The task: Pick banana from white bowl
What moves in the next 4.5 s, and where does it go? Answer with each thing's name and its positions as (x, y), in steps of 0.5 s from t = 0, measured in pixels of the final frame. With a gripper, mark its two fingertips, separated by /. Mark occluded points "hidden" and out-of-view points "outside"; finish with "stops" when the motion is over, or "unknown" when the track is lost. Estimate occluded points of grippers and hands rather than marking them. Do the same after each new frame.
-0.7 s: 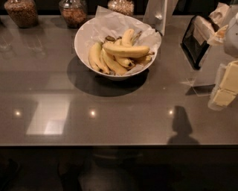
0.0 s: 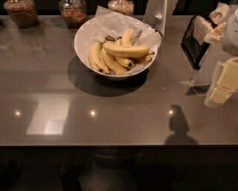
yellow banana: (126, 50) (126, 50) (126, 50) (126, 50) (126, 50) (126, 50) (126, 50) (129, 49) (131, 48) (133, 47)
robot gripper: (210, 105)/(205, 40) (188, 92)/(186, 33) (167, 79)/(166, 27) (150, 70)/(150, 24) (139, 67)/(139, 29) (130, 64)/(131, 36) (126, 63)/(128, 42) (130, 60)/(131, 42) (133, 57)/(134, 41) (135, 55)/(135, 41)

